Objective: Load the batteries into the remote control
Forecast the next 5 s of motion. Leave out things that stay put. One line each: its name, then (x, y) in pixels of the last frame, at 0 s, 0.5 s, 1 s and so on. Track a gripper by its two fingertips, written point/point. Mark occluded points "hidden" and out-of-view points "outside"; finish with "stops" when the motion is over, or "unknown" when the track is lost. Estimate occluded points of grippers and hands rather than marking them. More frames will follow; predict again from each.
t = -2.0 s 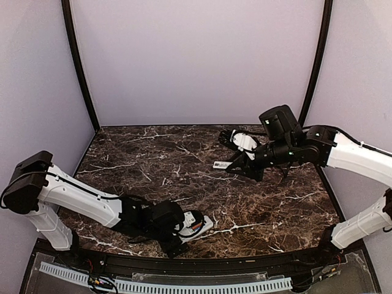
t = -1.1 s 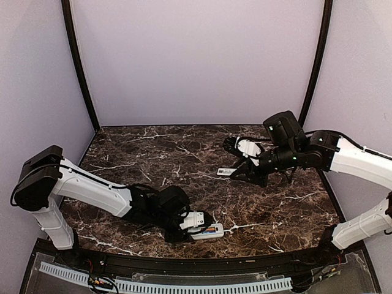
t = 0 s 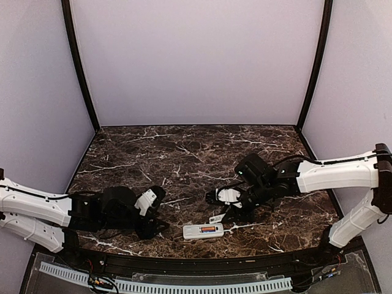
white battery cover: (218, 218) (209, 227) (209, 230) (209, 225) (209, 227) stops
robot's left gripper: (160, 215)/(169, 226) (160, 224)/(169, 233) (163, 226)/(171, 236) stops
robot's right gripper: (222, 222)/(222, 216) (214, 231)/(213, 226) (213, 234)/(212, 228) (212, 227)/(212, 222) (213, 229)/(213, 223) stops

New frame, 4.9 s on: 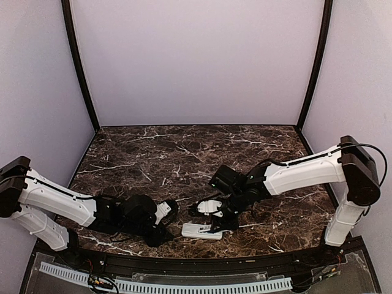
robot's right gripper: (212, 231)/(212, 226) (211, 233)/(211, 227) (210, 235)/(211, 225) (210, 236)/(210, 224) (207, 214)/(211, 206) (219, 223)/(223, 223) (218, 229)/(221, 229) (218, 232)/(219, 232) stops

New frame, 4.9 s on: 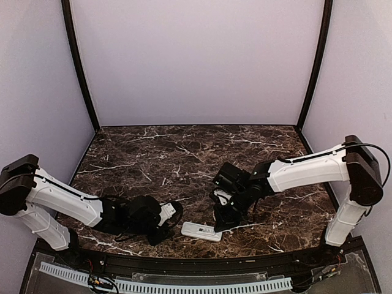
white remote control: (202, 232) (202, 232) (202, 232) (202, 232) (202, 232) (202, 232) (202, 232) (202, 232) (202, 232) (202, 232) (192, 200)
white battery cover: (207, 230) (207, 230) (207, 231) (207, 231) (207, 231) (207, 231) (207, 231) (207, 231) (207, 231) (208, 232) (198, 203)
robot's left gripper: (168, 226)/(174, 234) (168, 226)/(174, 234) (169, 226)/(174, 234) (169, 226)/(174, 234) (168, 224)/(173, 232) (165, 220)/(171, 227) (145, 196)/(160, 205) (132, 189)/(150, 196) (125, 184)/(143, 190) (119, 181)/(136, 186) (137, 182)/(150, 190)
robot's right gripper: (215, 230)/(217, 230) (216, 231)/(216, 231) (216, 234)/(216, 234) (216, 232)/(219, 231) (212, 224)/(212, 224) (209, 231)/(209, 231) (184, 223)/(198, 209) (184, 238)/(192, 218) (187, 237)/(192, 223) (187, 236)/(191, 225) (181, 189)/(187, 180)

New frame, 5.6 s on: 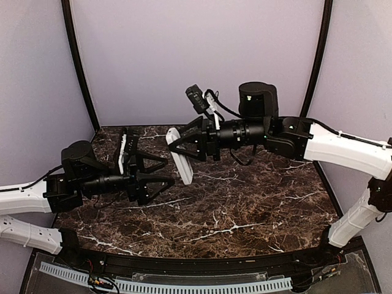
white remote control: (179, 156) (178, 150) (179, 154) (179, 154) (178, 167) (183, 184) (186, 196) (184, 202) stops
robot's left gripper: (168, 162)/(173, 181) (177, 157)/(182, 171) (182, 157)/(185, 169) (183, 157)/(185, 167) (177, 161)/(185, 166) (177, 190)/(190, 189) (180, 200)/(193, 198) (177, 208)/(190, 206) (177, 208)/(191, 207) (171, 209)/(194, 208) (145, 171)/(169, 165)
robot's right gripper: (170, 147)/(173, 137) (170, 140)/(171, 130) (171, 145)/(171, 135) (171, 145)/(171, 135) (172, 145)/(182, 127) (199, 142)/(223, 131) (207, 149)/(232, 139) (207, 150)/(231, 140) (206, 151)/(230, 141) (206, 151)/(230, 141) (248, 145)/(270, 145)

